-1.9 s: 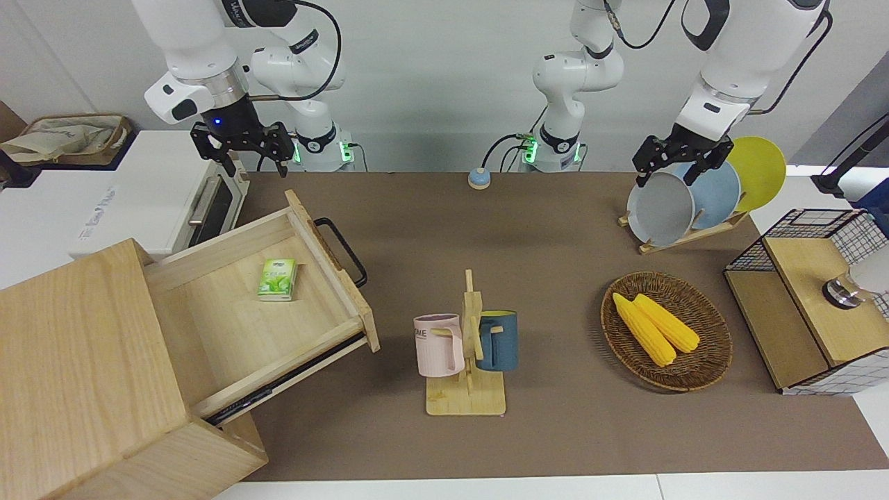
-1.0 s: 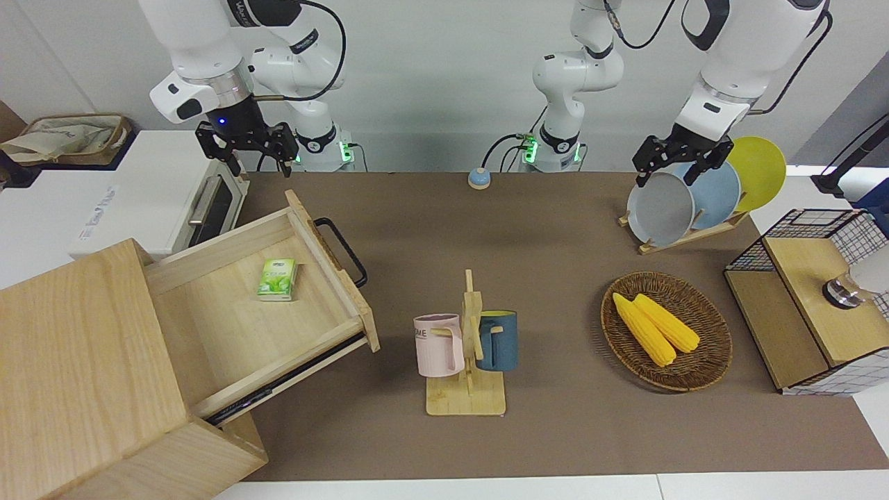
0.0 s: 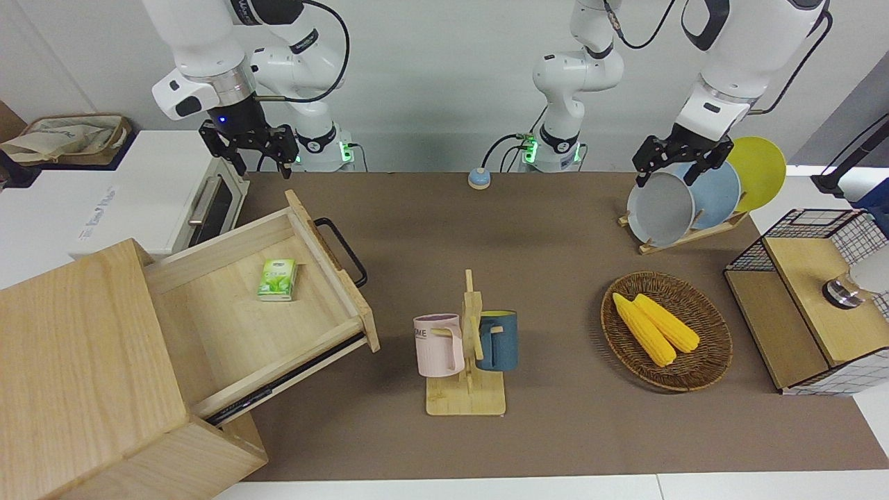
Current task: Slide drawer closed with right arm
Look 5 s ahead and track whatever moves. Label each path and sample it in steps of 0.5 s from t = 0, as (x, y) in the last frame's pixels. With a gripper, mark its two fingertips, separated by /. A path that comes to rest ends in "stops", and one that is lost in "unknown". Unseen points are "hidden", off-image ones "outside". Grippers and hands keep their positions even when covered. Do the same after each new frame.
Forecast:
robot's right gripper: (255, 175)/(283, 178) (285, 176)/(286, 177) (309, 173)/(309, 173) (344, 171)/(344, 172) (383, 188)/(383, 188) (391, 199)/(391, 199) (393, 218)/(394, 219) (394, 222)/(395, 223) (383, 229)/(384, 229) (371, 236)/(372, 237) (365, 241)/(365, 242)

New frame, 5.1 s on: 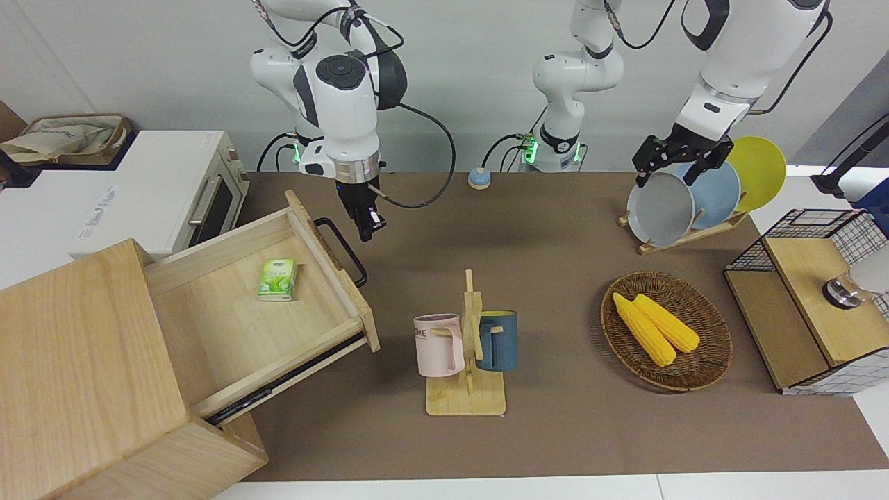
wooden drawer with black handle: (254, 304) (252, 305) (246, 308) (237, 313) (223, 320) (209, 328) (197, 335) (183, 342) (151, 359) (128, 371) (117, 376)
small green packet: (278, 279) (276, 280) (269, 283) (258, 288) (242, 295) (227, 303) (214, 310) (206, 314) hidden hidden hidden
robot's right gripper: (362, 243)/(362, 244) (349, 251)/(349, 251) (338, 256)/(338, 256) (325, 261)/(325, 262) (316, 268)/(316, 268) (309, 276)/(309, 276) (305, 292)/(305, 292) (285, 308)/(285, 308) (256, 319)/(257, 320) (228, 328)/(228, 329) (223, 332)/(224, 332)

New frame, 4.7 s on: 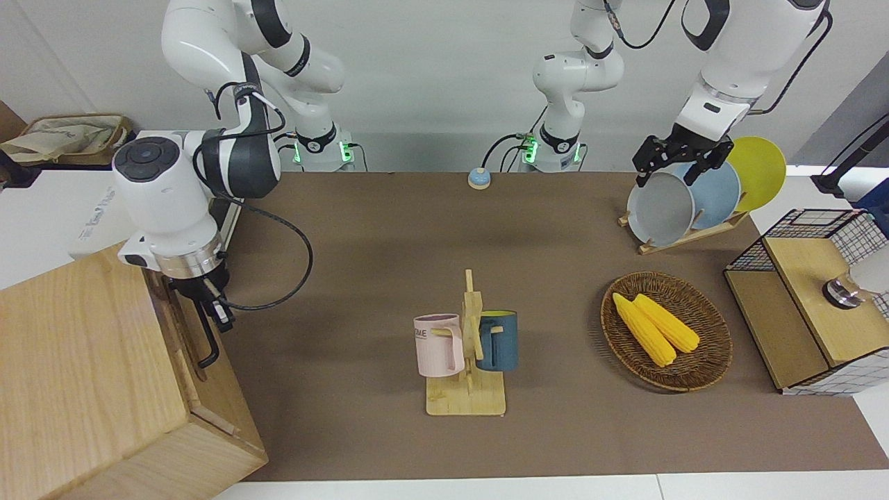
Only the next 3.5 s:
robot's right gripper: (227, 330)/(227, 330) (221, 333)/(221, 333) (220, 334)/(220, 334) (226, 308)/(226, 308) (241, 251)/(258, 256) (234, 195)/(282, 198) (244, 184)/(291, 184) (243, 179)/(291, 179)

